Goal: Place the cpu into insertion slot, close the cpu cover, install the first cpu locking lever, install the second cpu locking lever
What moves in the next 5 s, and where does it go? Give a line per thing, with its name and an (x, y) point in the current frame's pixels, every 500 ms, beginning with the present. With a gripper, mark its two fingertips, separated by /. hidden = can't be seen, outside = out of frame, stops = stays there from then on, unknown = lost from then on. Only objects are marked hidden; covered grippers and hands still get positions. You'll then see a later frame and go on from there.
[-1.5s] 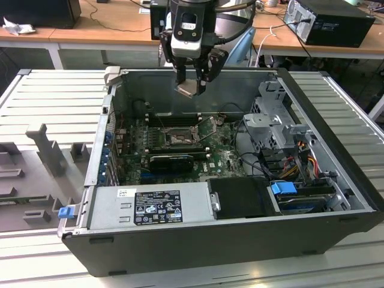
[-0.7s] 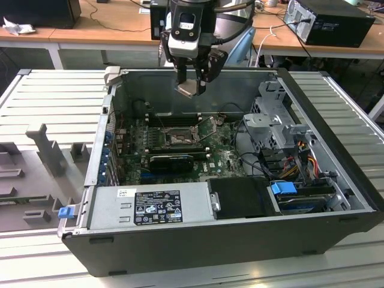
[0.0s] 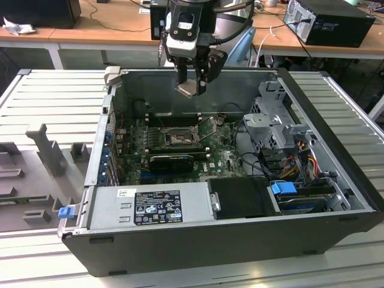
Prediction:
gripper: (199, 94)/(184, 85) (199, 94)/(184, 85) (199, 95)/(186, 85) (199, 96)/(186, 85) (198, 96)/(187, 85) (198, 96)/(188, 85) (198, 97)/(188, 85) (198, 97)/(189, 85) (198, 97)/(189, 86) stops

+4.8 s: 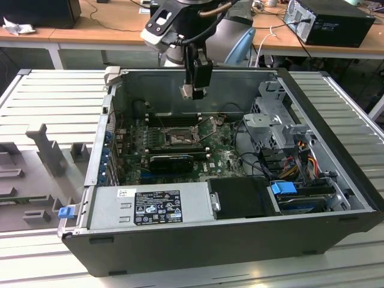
square silver CPU: (193, 91) (193, 93) (193, 96) (193, 98) (192, 100) (190, 102) (189, 105) (188, 108) (188, 112) (187, 115) (187, 117)
gripper: (197, 99)/(191, 86) (196, 100)/(192, 88) (196, 104)/(192, 91) (195, 105)/(192, 92) (194, 107)/(191, 94) (192, 109)/(190, 97) (191, 111)/(189, 98) (190, 115)/(188, 103) (190, 120)/(188, 107) (189, 124)/(187, 111) (188, 125)/(186, 112)

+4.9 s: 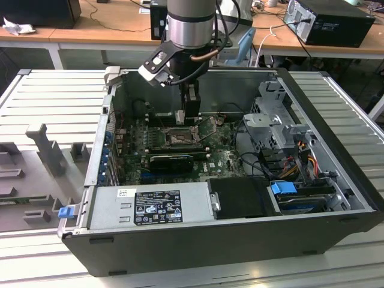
square silver CPU: (187, 117) (186, 119) (186, 122) (185, 127) (185, 129) stops
gripper: (188, 125)/(186, 112) (188, 126)/(186, 113) (188, 129)/(186, 117) (187, 134)/(185, 121) (187, 136)/(185, 123) stops

